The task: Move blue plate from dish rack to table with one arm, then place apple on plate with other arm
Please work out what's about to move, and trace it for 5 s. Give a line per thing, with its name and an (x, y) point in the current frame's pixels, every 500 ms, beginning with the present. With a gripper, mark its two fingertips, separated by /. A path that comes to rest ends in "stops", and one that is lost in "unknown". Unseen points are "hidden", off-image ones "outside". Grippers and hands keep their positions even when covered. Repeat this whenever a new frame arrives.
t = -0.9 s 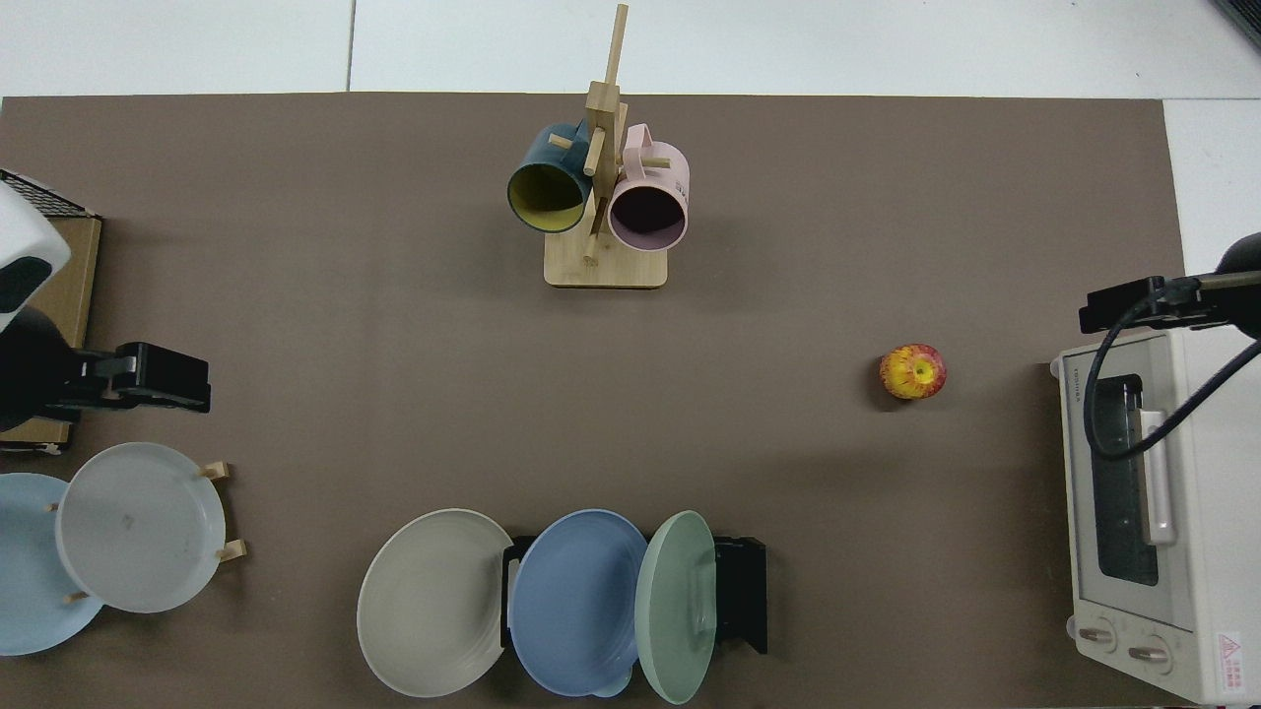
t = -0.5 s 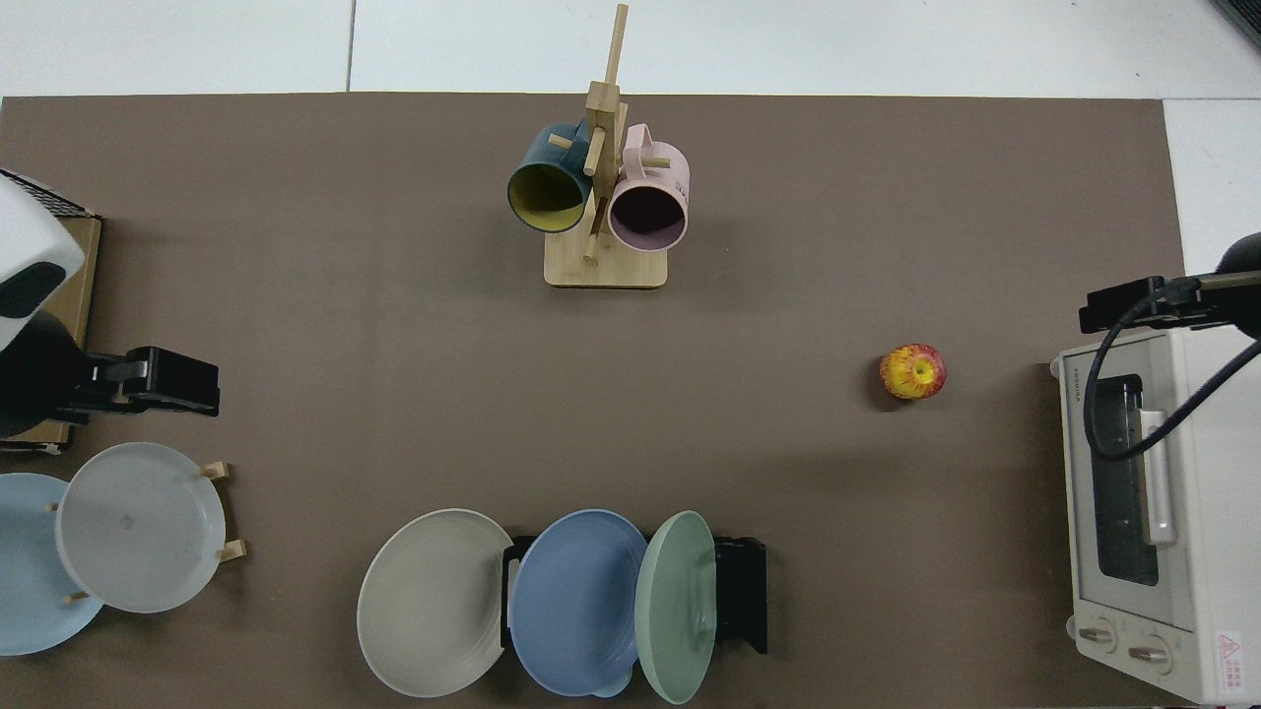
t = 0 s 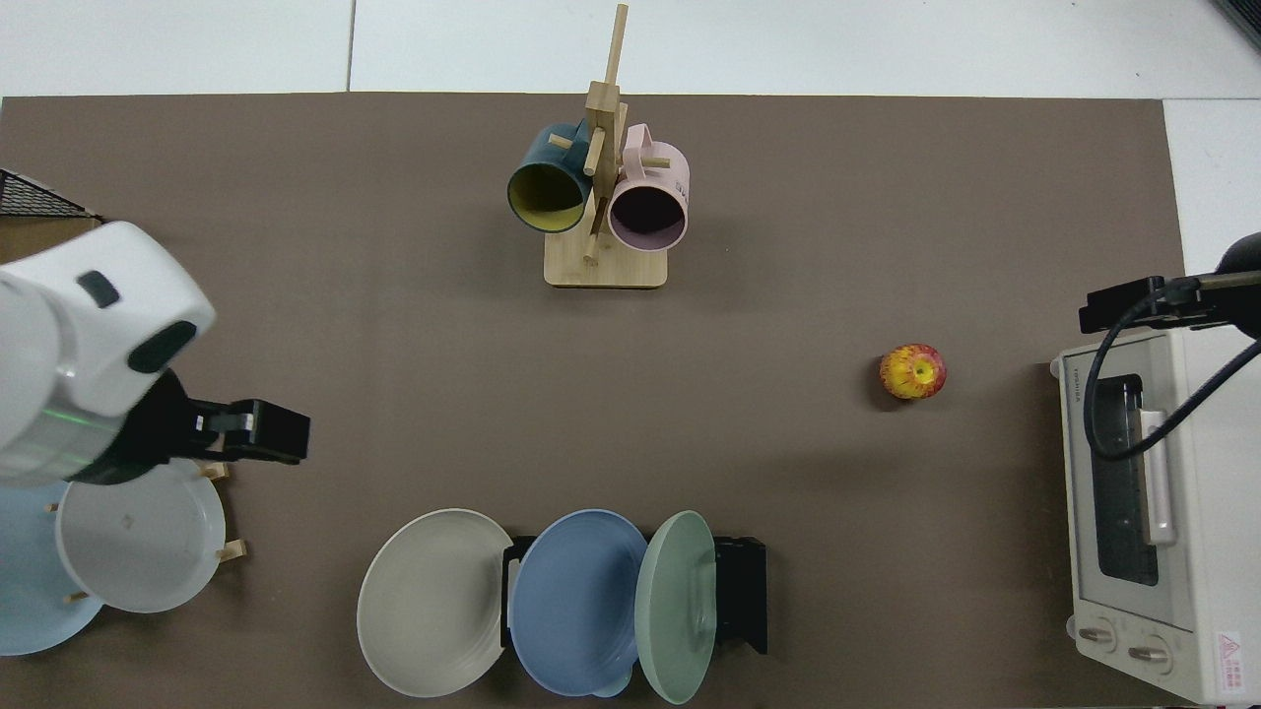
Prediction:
blue plate: (579, 603) (579, 603) (579, 603) (579, 603) (552, 608) (497, 523) (465, 423) (521, 383) (587, 401) (615, 412) (613, 414)
robot's left gripper: (282, 446)/(159, 447) (517, 547)/(420, 538) (563, 579)/(484, 573) (542, 588)/(515, 586) (501, 617)/(493, 616) (433, 523)/(425, 523) (392, 418)/(386, 419) (459, 376)/(454, 375) (531, 390)/(526, 389) (559, 400)/(537, 397) (540, 379)/(477, 371)
robot's right gripper: (1199, 318)/(1095, 321) (1199, 318)/(1095, 321) (1199, 318)/(1095, 321) (1199, 318)/(1095, 321) (1193, 318)/(1090, 321) (1130, 295)/(1032, 304) (1066, 312)/(982, 325) (996, 358)/(925, 374) (952, 361)/(885, 379) (946, 364)/(881, 383) (939, 360)/(888, 375)

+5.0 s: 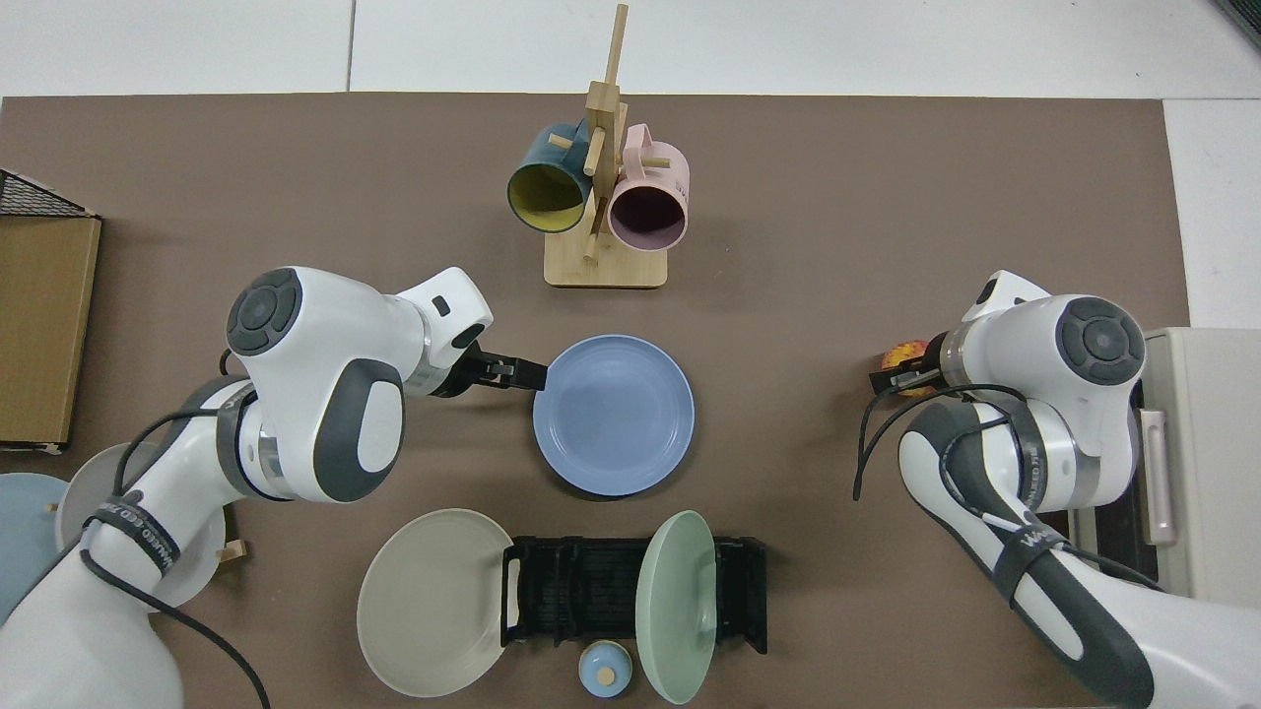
red and yellow apple: (914, 368) (841, 330) (695, 371) (609, 397) (609, 406) stops
robot's left gripper: (542, 380)/(480, 372) (446, 369)/(358, 361) (325, 410)/(208, 406) (248, 396)/(126, 403) (148, 387)/(26, 408) (156, 385)/(34, 405) (162, 383)/(39, 402) (174, 384)/(50, 401) (171, 385)/(49, 402) (186, 390)/(67, 398) (174, 357)/(53, 363)
robot's right gripper: (939, 362)/(888, 377) (869, 330)/(809, 337) (709, 377)/(648, 377) (629, 401)/(572, 403) (638, 406)/(582, 408) (647, 408)/(577, 405) (796, 326)/(717, 319) (1009, 331)/(924, 345) (1133, 348)/(1041, 361) (1123, 329)/(1030, 344) (1157, 330)/(1058, 347)

